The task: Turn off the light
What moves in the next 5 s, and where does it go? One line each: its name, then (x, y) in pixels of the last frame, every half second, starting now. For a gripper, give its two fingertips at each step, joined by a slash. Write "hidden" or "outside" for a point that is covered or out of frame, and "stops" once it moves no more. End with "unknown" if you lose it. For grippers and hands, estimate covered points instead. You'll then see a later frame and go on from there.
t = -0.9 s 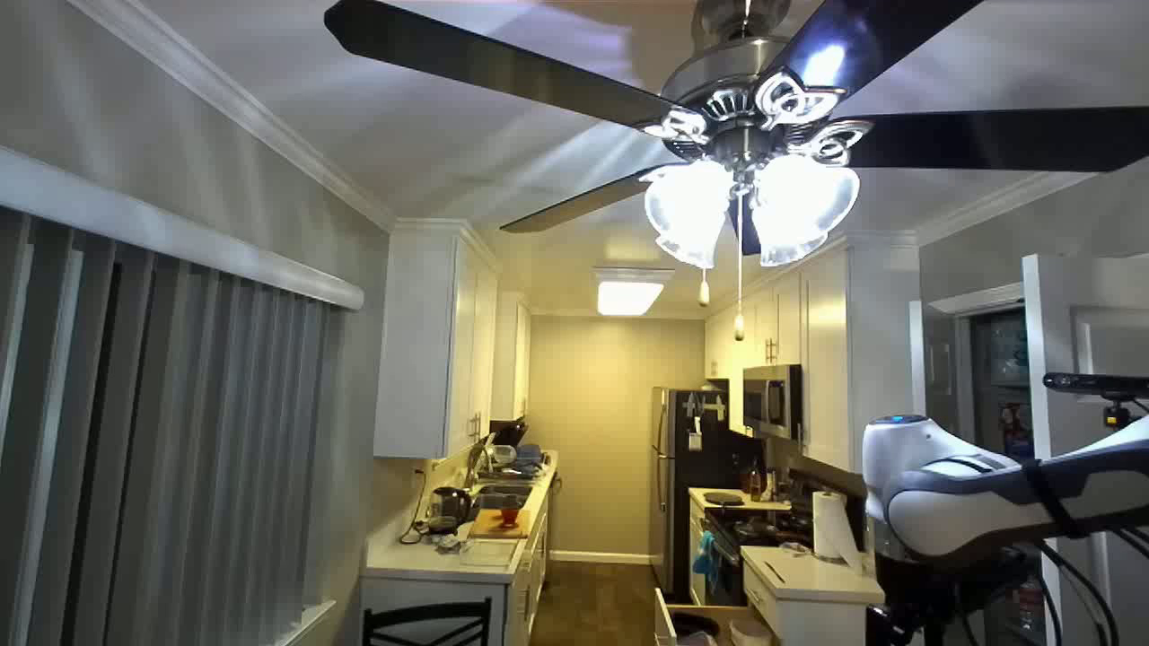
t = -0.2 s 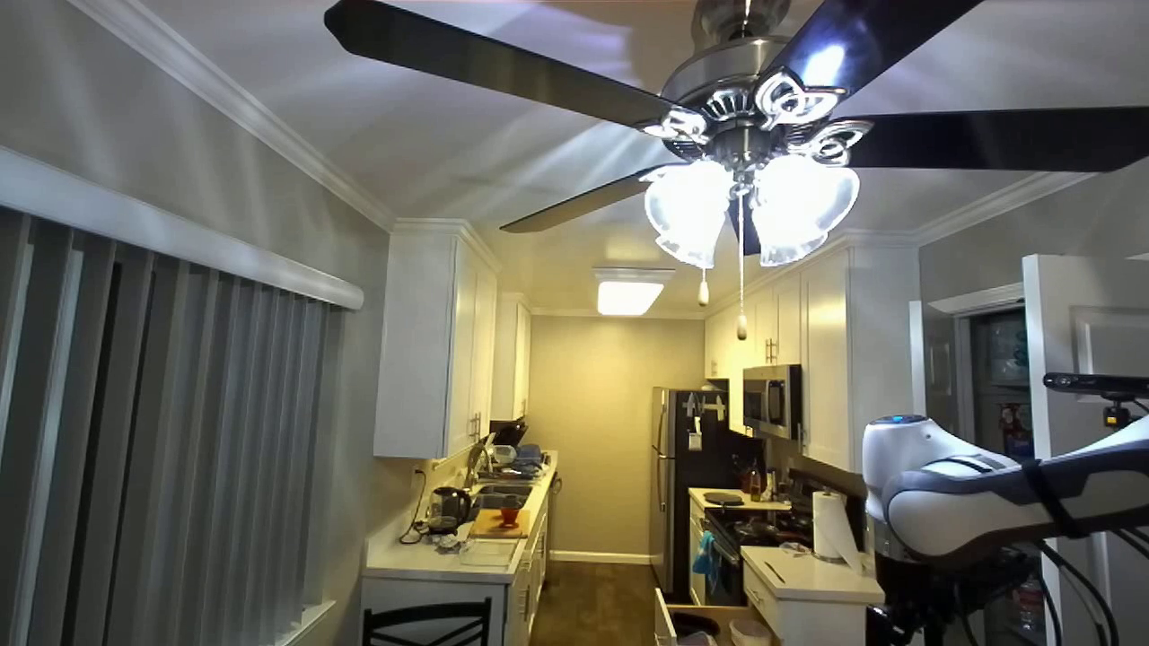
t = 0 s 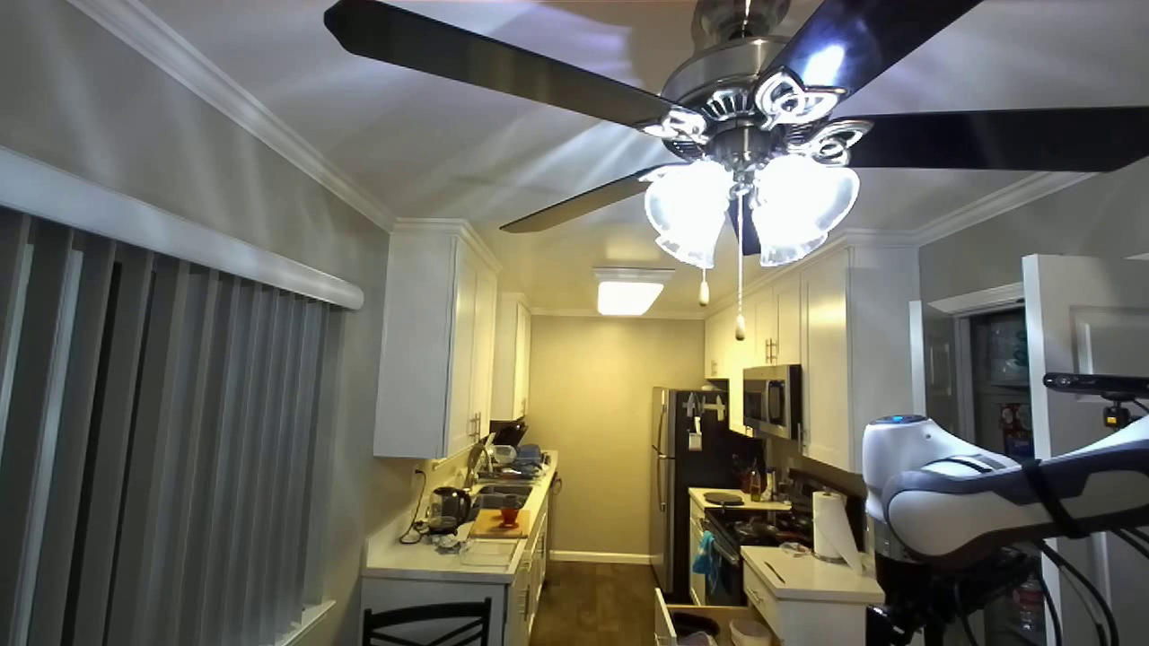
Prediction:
gripper: outside outside (838, 624)/outside (744, 528)/(704, 544) (733, 407)/(690, 404) (737, 383)/(695, 377) (736, 384)/(694, 377) (741, 367)/(698, 361) (771, 329)/(724, 323) (785, 323)/(735, 319) (768, 329)/(718, 326)

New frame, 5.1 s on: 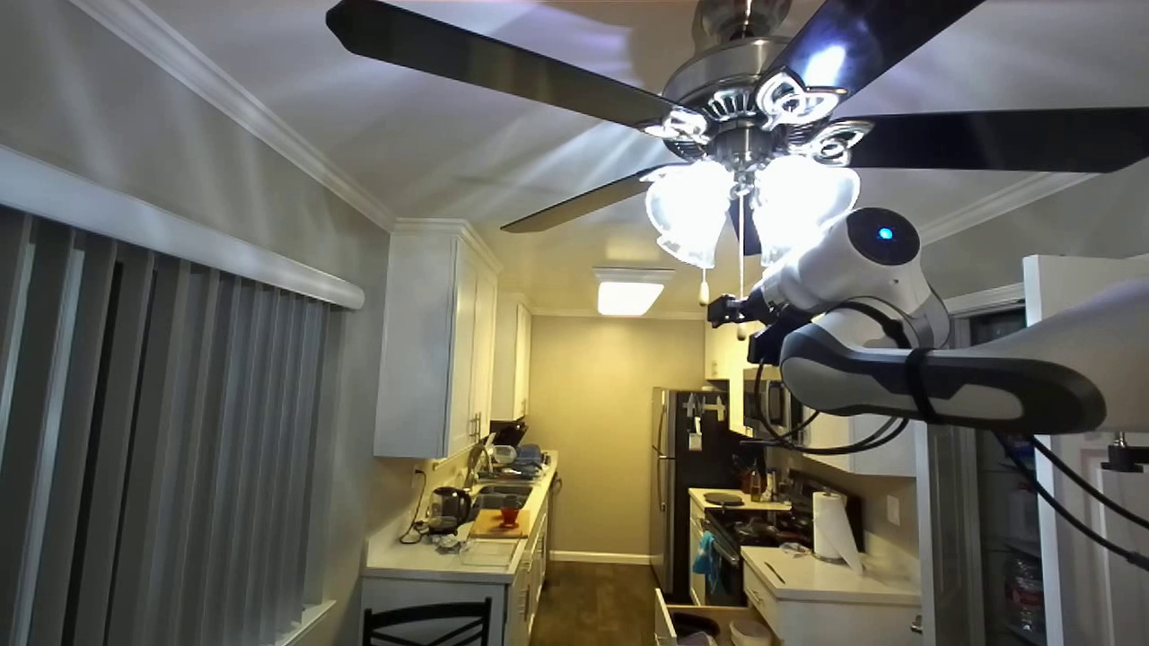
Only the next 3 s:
long pull chain with wooden knob: (740, 273) (743, 273) (746, 273) (751, 273) (750, 275) (732, 266) (715, 253)
gripper: (765, 326)/(716, 322) (776, 325)/(728, 321) (777, 332)/(739, 329) (766, 332)/(751, 330) (750, 335)/(746, 335) (744, 363)/(740, 363) (744, 369)/(725, 369)

